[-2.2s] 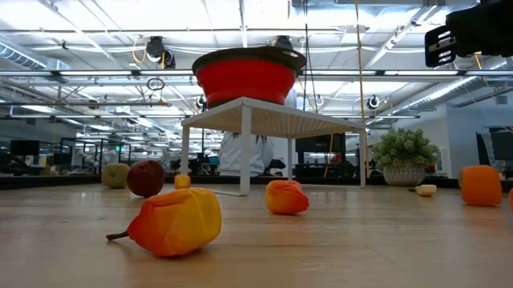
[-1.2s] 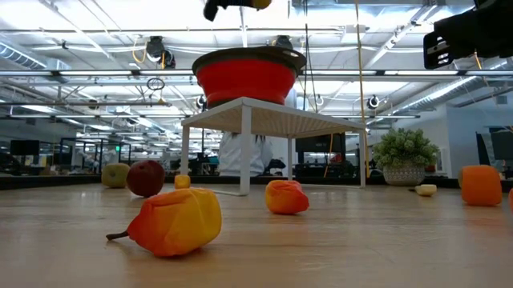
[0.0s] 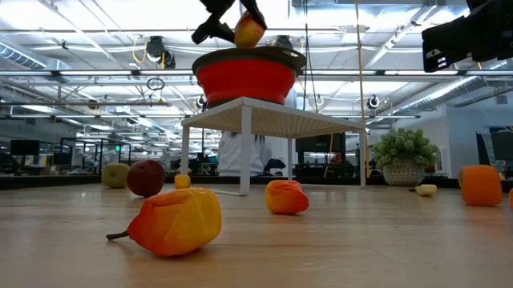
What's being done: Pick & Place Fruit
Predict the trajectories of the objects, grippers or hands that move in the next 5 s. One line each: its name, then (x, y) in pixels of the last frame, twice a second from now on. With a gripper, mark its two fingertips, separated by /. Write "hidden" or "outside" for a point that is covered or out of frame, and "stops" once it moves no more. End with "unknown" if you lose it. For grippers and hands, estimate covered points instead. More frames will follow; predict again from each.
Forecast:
red-yellow pear: (250, 30) (252, 37) (253, 43) (255, 44) (261, 53) (264, 59) hidden hidden hidden hidden hidden
robot's left gripper: (248, 47)/(265, 29) (251, 56)/(269, 40) (248, 65)/(266, 51) (249, 69)/(266, 58) (251, 74)/(268, 64) (254, 83)/(271, 75) (253, 86)/(270, 79) (253, 88)/(269, 81) (256, 92)/(273, 86) stops

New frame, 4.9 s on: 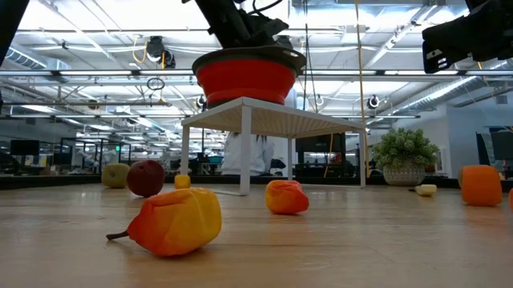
robot's left gripper: (257, 93)/(275, 86) (253, 84)/(273, 74) (229, 32)/(246, 12) (147, 37)/(166, 27) (115, 60)/(129, 59) (101, 106)/(115, 106) (107, 142)/(132, 140) (102, 161)/(143, 160) (99, 164)/(138, 163) (88, 182)/(130, 180) (93, 181)/(133, 179)

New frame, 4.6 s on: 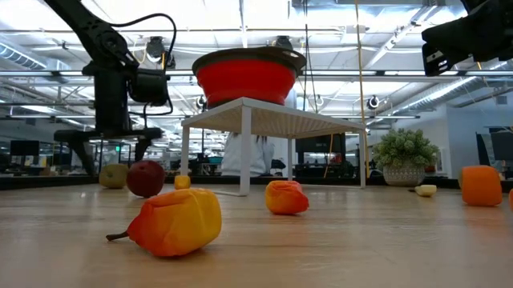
brown-green kiwi: (114, 176) (113, 176) (112, 176) (113, 170) (115, 160) (126, 132) (151, 77) (170, 26) (176, 0) hidden hidden
robot's left gripper: (93, 182)/(134, 179) (93, 181)/(133, 179) (97, 180)/(129, 179) (96, 184)/(119, 184) (100, 180)/(121, 178) (118, 141)/(136, 134) (152, 81)/(161, 67) (173, 26)/(174, 7) outside outside outside

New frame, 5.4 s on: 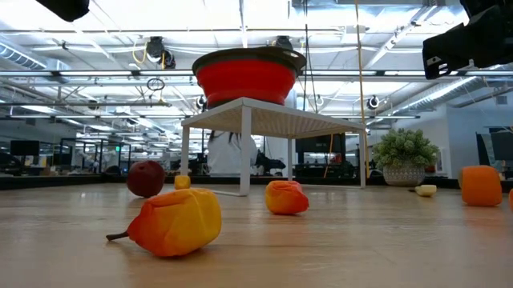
brown-green kiwi: hidden hidden hidden hidden hidden hidden hidden hidden (240, 0) (245, 4) (248, 21)
robot's left gripper: outside outside outside outside outside outside outside outside outside outside (248, 17)/(258, 4)
robot's right gripper: (425, 52)/(425, 52) (425, 52)/(425, 52) (425, 52)/(425, 52) (425, 52)/(425, 52) (425, 52)/(425, 52) (426, 57)/(426, 57) (429, 69)/(429, 69) (420, 80)/(420, 80) (413, 80)/(413, 80) stops

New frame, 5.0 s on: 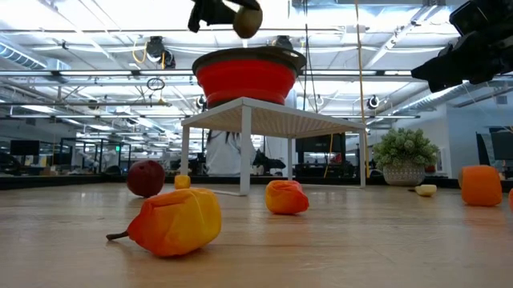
brown-green kiwi: (248, 22) (240, 32) (247, 44) (239, 50) hidden hidden hidden hidden hidden hidden hidden
robot's left gripper: (247, 19)/(257, 7) (242, 34)/(252, 23) (248, 48)/(260, 37) (241, 56)/(252, 45) (239, 68)/(251, 59) (236, 81)/(248, 73) (235, 87)/(248, 79) (235, 68)/(249, 57) (217, 10)/outside outside outside
robot's right gripper: (413, 80)/(413, 80) (414, 82)/(414, 82) (415, 85)/(415, 85) (417, 91)/(417, 91) (417, 91)/(417, 91) (417, 91)/(417, 91) (416, 91)/(416, 91) (416, 91)/(416, 91) (416, 90)/(416, 90) (417, 92)/(417, 92) (420, 111)/(420, 111)

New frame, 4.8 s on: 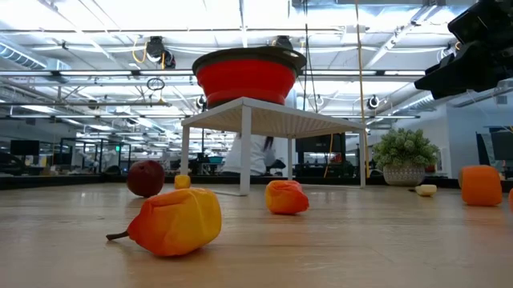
robot's left gripper: outside outside outside outside outside outside outside outside outside (55, 88)/(97, 54) outside
robot's right gripper: (417, 93)/(417, 93) (417, 111)/(417, 111) (431, 90)/(431, 90) (435, 87)/(435, 87) stops

